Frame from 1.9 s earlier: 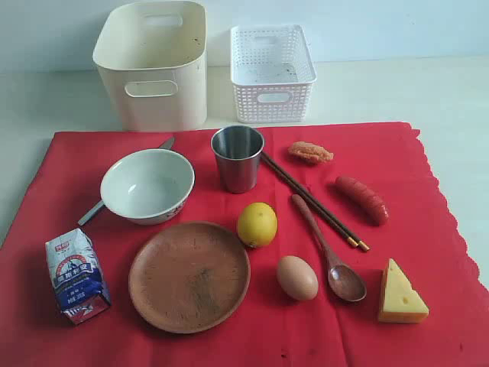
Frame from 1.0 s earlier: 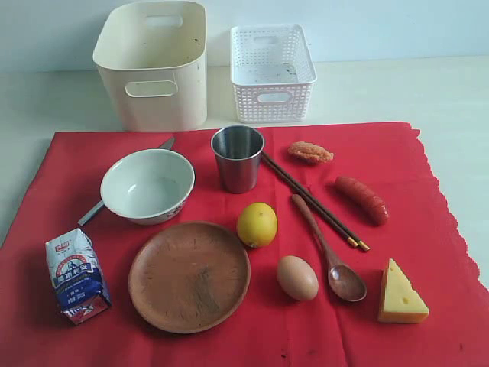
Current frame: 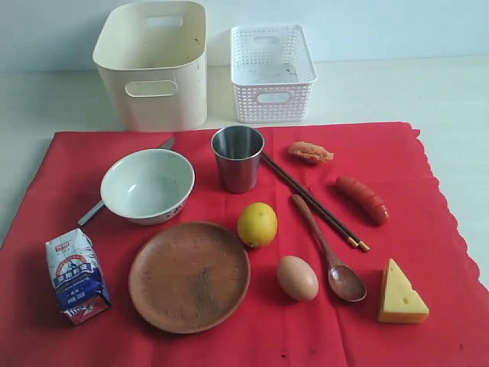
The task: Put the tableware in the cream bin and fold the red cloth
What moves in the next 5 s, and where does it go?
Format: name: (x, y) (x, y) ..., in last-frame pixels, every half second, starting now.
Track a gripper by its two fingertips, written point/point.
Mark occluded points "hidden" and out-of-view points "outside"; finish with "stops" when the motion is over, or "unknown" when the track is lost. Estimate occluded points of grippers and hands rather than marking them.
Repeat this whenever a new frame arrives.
fried chicken piece: (310, 152) (310, 152) (310, 152) (310, 152) (310, 155) (310, 115) (275, 24) (264, 59) (265, 73) (266, 93) (266, 97)
robot's right gripper: outside outside (348, 127)/(357, 126) (292, 148)/(326, 137) (290, 163)/(317, 152) (296, 135)/(318, 126) (264, 41)/(287, 33) (256, 73)/(276, 67) (247, 75)/(281, 65) (253, 33)/(299, 20) (308, 23)/(366, 3)

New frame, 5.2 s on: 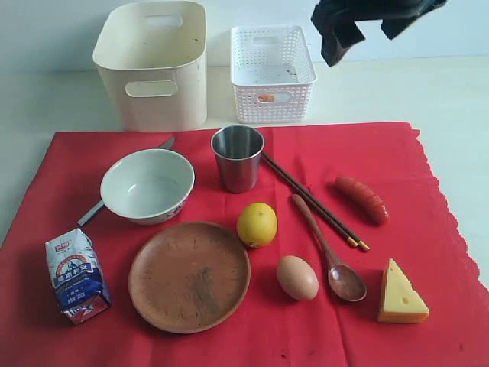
red sausage: (363, 200) (363, 200) (362, 200) (361, 201) (358, 194) (347, 160) (322, 81) (294, 35) (276, 51) (275, 79) (281, 76)
robot's right gripper: (328, 61)/(385, 37) (329, 148)/(381, 125) (330, 189)/(377, 166) (348, 215)/(374, 200) (353, 213)/(372, 202) (348, 187)/(369, 176) (304, 92)/(326, 86) (277, 13)/(299, 8) (268, 60)/(287, 56) (258, 62)/(296, 53) (289, 35)/(335, 24)

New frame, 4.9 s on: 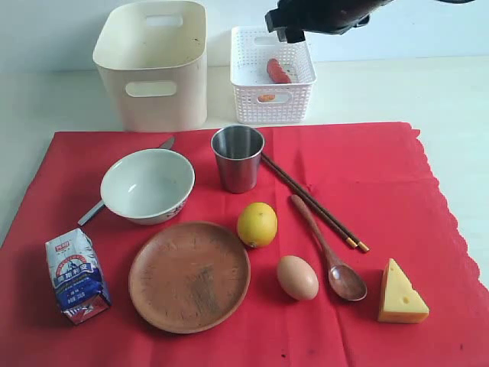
yellow cheese wedge: (400, 297) (400, 297) (400, 297) (400, 297) (402, 299) (405, 302) (382, 252) (341, 167) (301, 81) (285, 67) (283, 67)
robot's right gripper: (280, 34)/(324, 24) (331, 53)/(376, 41) (365, 159)/(411, 148) (384, 255)/(429, 244) (367, 274)/(410, 259) (368, 301)/(409, 285) (373, 282)/(400, 271) (300, 92)/(327, 86) (266, 45)/(290, 40) (267, 48)/(284, 46) (262, 43)/(282, 42)

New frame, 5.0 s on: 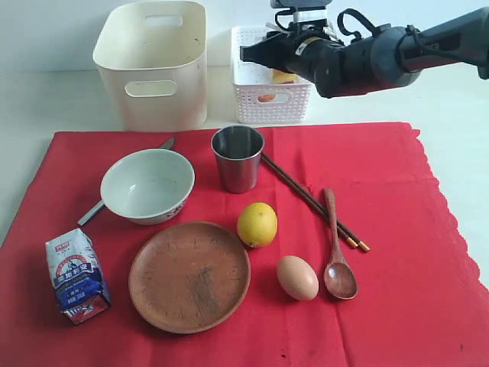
fried chicken piece: (266, 97) (252, 89) stops
yellow cheese wedge: (283, 67) (275, 97) stops
brown egg: (297, 278) (297, 278) (297, 278) (297, 278) (297, 278) (297, 278) hidden hidden (293, 242) (294, 138) hidden
robot's right gripper: (262, 43)/(282, 42) (250, 42)/(292, 33) (288, 2)/outside (332, 78)/(333, 78) (303, 204)/(305, 202) (277, 279)/(308, 247) (276, 295)/(309, 259) (282, 292)/(306, 266) (279, 283)/(303, 256) (254, 180)/(280, 154) (292, 37)/(325, 20)

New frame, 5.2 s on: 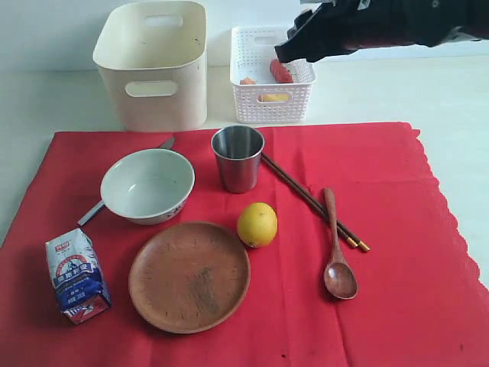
robot's right gripper: (289, 39)/(320, 25) (262, 51)/(287, 38) (255, 64)/(279, 52) (252, 68)/(282, 54) (252, 63)/(288, 49) (282, 34)/(301, 27) (292, 95)/(293, 95) (267, 179)/(267, 179) (233, 230)/(268, 202) (231, 245)/(268, 211) (235, 240)/(265, 214)

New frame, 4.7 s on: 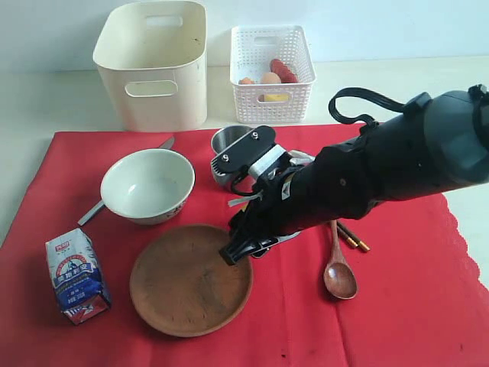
yellow lemon: (258, 222) (261, 217) (253, 176) (254, 96) (267, 52) (269, 45) (266, 47) (262, 80) (260, 96) stops
robot's right gripper: (235, 240)/(265, 214) (236, 243)/(266, 216) (231, 207)/(264, 179) (220, 108)/(258, 81) (246, 66)/(282, 49) (245, 44)/(278, 34) (244, 53)/(276, 47) (241, 50)/(279, 43) (239, 71)/(276, 63) (244, 39)/(254, 37) (107, 118)/(107, 118)

